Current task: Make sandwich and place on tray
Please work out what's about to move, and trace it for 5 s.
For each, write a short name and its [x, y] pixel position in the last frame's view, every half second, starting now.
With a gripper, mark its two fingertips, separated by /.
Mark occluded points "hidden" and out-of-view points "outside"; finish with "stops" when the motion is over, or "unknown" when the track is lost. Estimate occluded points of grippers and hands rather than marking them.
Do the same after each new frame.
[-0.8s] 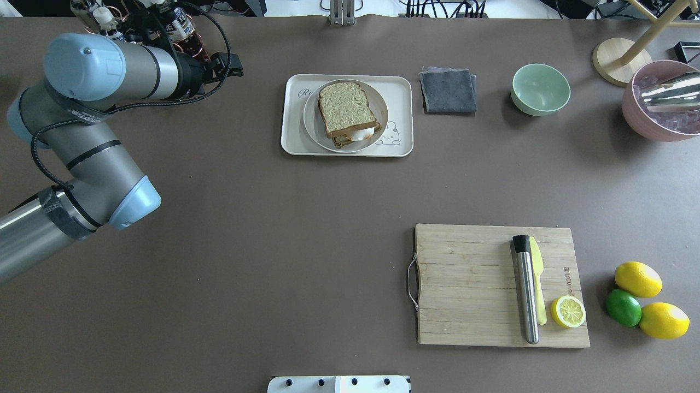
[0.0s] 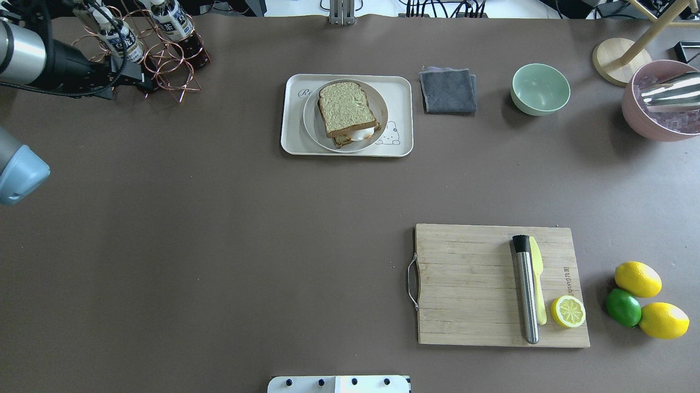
robot's left gripper: [113, 94]/[149, 86] [21, 98]/[56, 98] outside outside outside outside outside outside outside outside outside

